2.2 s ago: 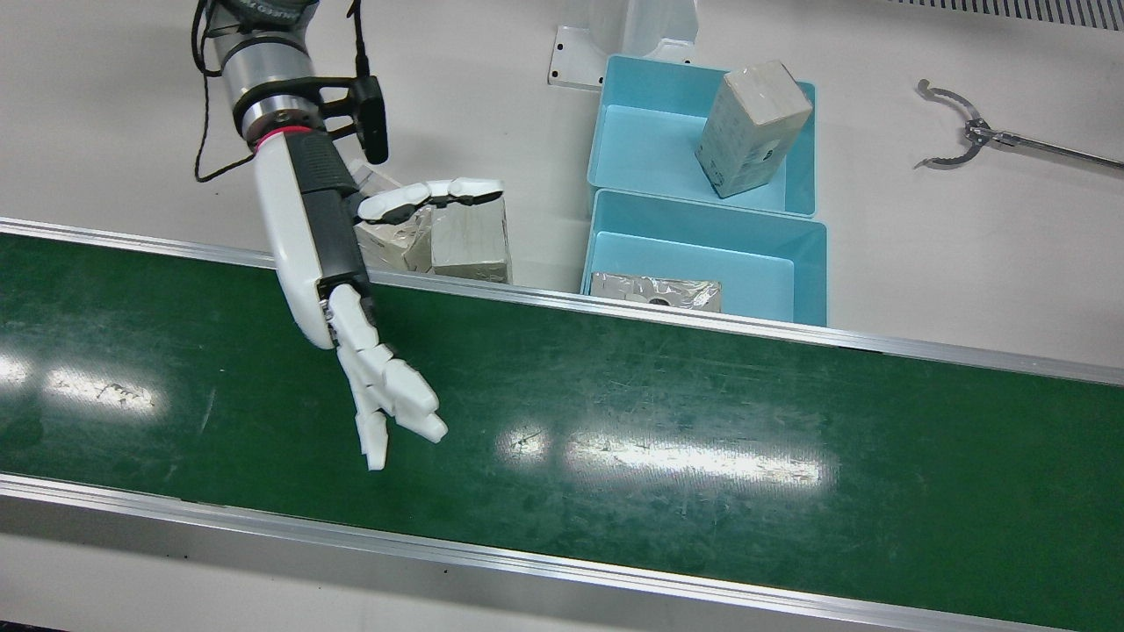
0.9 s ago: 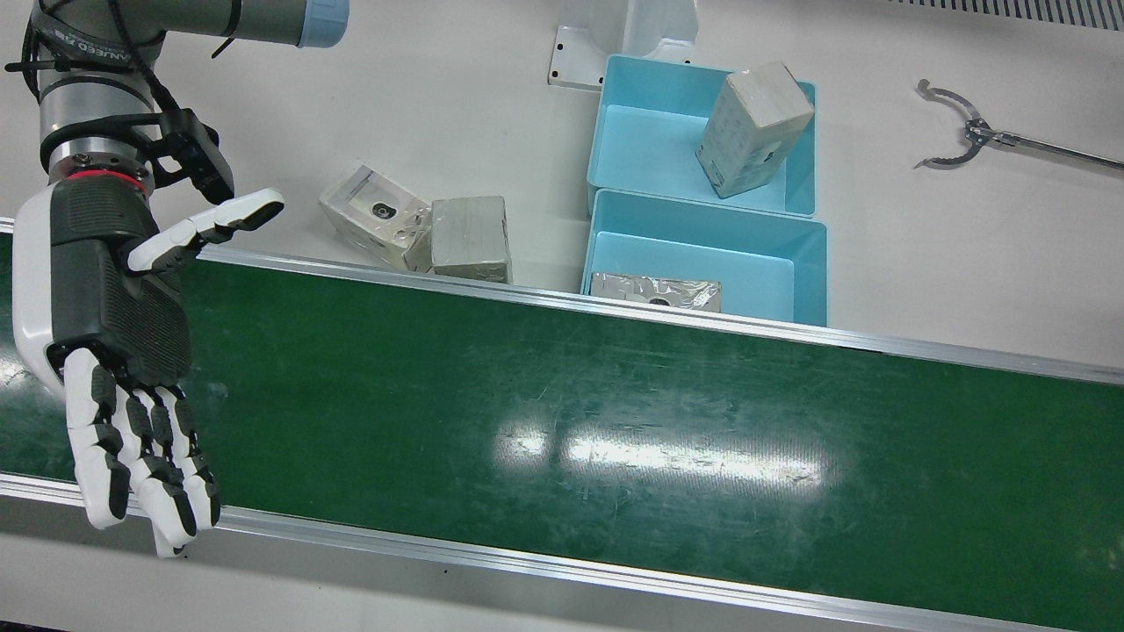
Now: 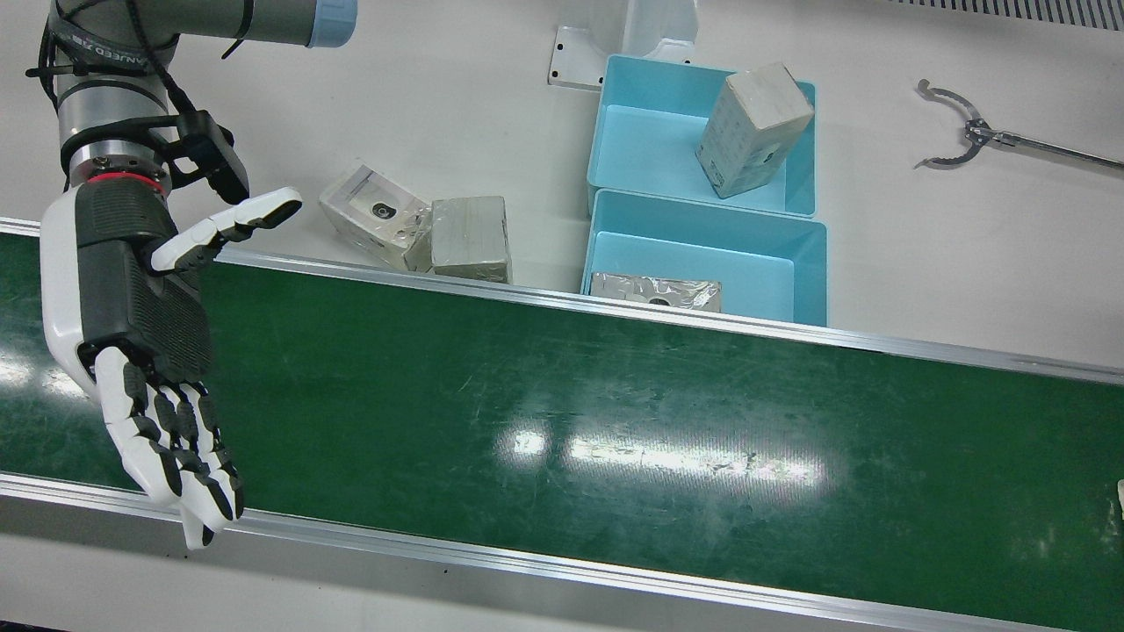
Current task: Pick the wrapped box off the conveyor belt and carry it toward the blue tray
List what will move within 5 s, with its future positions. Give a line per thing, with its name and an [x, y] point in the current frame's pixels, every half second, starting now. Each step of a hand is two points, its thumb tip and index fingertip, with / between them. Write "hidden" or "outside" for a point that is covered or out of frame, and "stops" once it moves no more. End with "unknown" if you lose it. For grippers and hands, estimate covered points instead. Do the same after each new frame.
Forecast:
plastic-wrapped white box: [1121, 502] [1109, 507] [1098, 512] [1079, 503] [1063, 495] [1045, 487] [1005, 479] [965, 471] [925, 463] [881, 457] [837, 451]
five-fingered robot hand: [300, 200]/[170, 500] [306, 203]/[202, 509] [311, 205]/[234, 518] [316, 205]/[248, 511] [325, 207]/[264, 511] [335, 210]/[281, 512] [343, 215]/[297, 505] [352, 220]/[314, 499] [360, 225]/[328, 494] [361, 225]/[325, 499] [361, 225]/[322, 505]

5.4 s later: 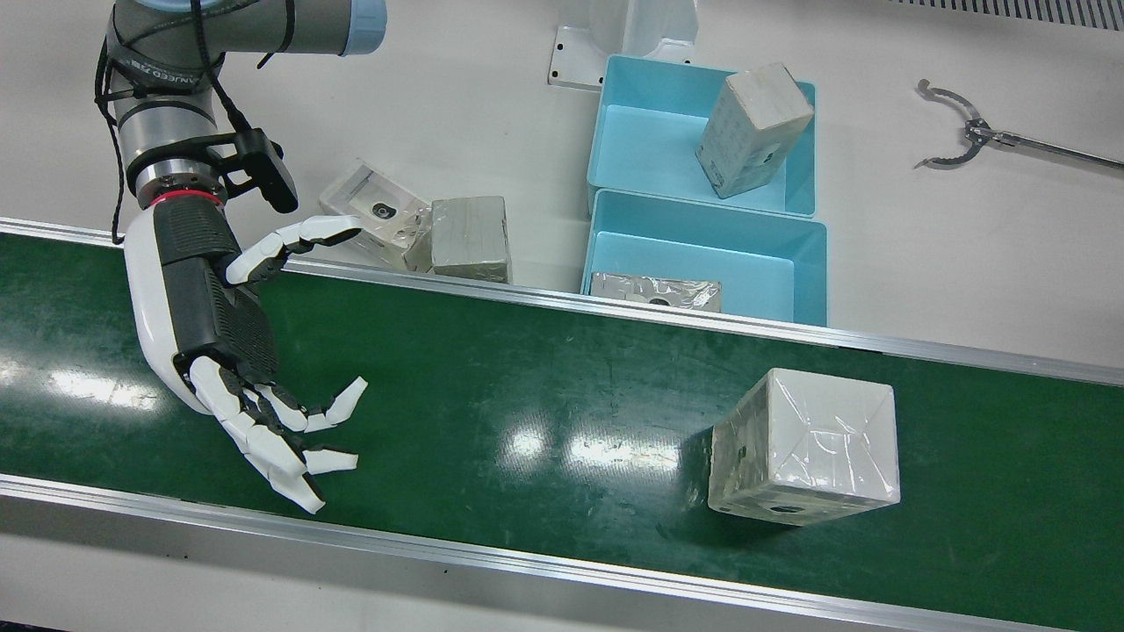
plastic-wrapped white box: [804, 446] [767, 441] [729, 436] [679, 429] [629, 422] [588, 416] [546, 410] [501, 401] [455, 392] [414, 380] [436, 325]
five-fingered robot hand: [362, 225]/[320, 509] [366, 229]/[324, 485] [370, 233]/[328, 460] [376, 235]/[335, 448] [390, 241]/[350, 451] [409, 252]/[369, 458] [429, 262]/[388, 465] [434, 276]/[400, 454] [437, 289]/[411, 443] [441, 298]/[422, 429] [436, 246]/[433, 390]

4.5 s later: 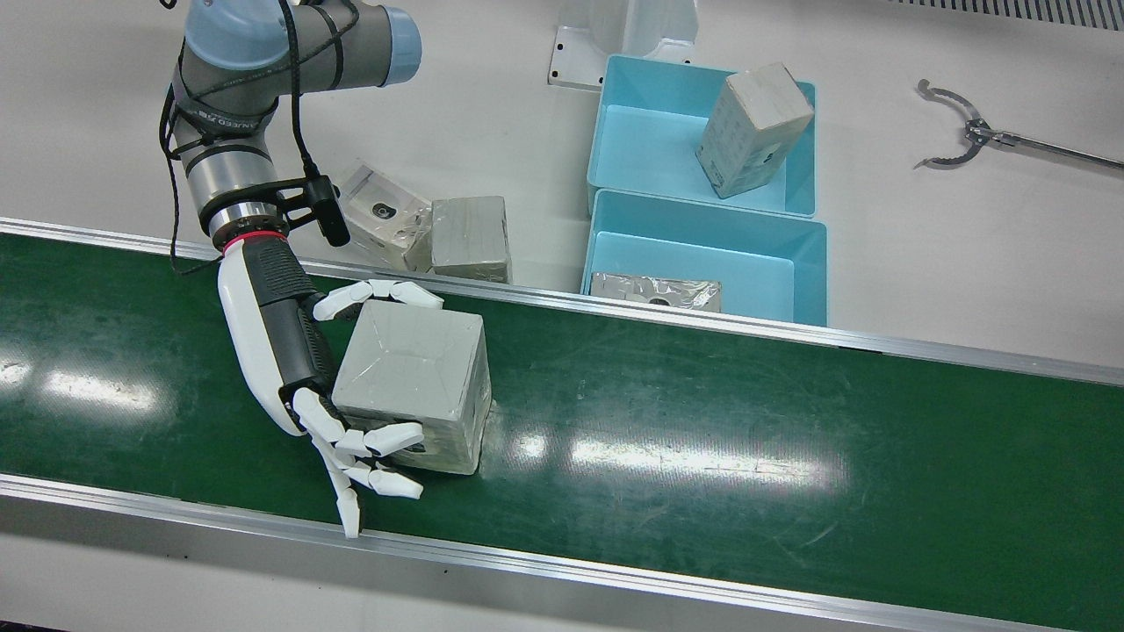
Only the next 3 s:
plastic-wrapped white box: [413, 384] [434, 329] [495, 254] [621, 147] [680, 127] [684, 179] [687, 231]
five-fingered robot hand: [441, 302]/[421, 432] [436, 250]/[432, 393] [483, 178]/[494, 326] [615, 74]/[642, 213] [687, 35]/[720, 164] [709, 49]/[741, 168] [731, 64]/[763, 173]

